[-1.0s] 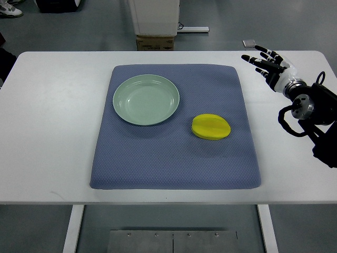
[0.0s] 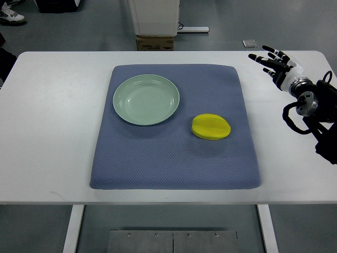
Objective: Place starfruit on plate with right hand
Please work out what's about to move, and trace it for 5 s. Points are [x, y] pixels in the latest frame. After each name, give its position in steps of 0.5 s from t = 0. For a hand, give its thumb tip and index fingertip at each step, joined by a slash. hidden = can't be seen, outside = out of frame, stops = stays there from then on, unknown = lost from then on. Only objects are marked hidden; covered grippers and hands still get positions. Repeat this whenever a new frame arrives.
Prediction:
five-fingered robot hand: [249, 55]/[263, 47] [249, 54]/[263, 45] [247, 53]/[261, 44] [240, 55]/[252, 44] [228, 61]/[236, 43] [217, 82]/[217, 56] [213, 109]/[206, 78] [213, 127]/[201, 97] [213, 136]/[201, 108] [215, 139]/[203, 111] [214, 139]/[203, 113]

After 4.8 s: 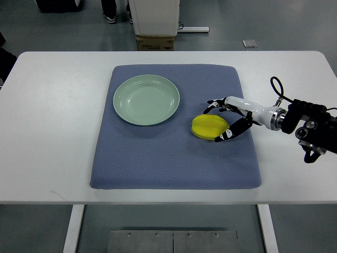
yellow starfruit: [211, 126] [209, 125] [209, 123] [193, 110] [177, 98] [161, 85] [156, 90] [160, 97] [162, 101] [161, 105] [161, 106]
five-fingered robot hand: [215, 140]/[204, 113] [214, 138]/[203, 113] [213, 135]/[202, 113] [197, 123]/[187, 100] [181, 110]/[171, 87] [164, 98]/[156, 74] [159, 101]/[152, 79] [162, 108]/[156, 86] [165, 112]/[157, 90] [165, 113]/[158, 89] [164, 113]/[157, 87]

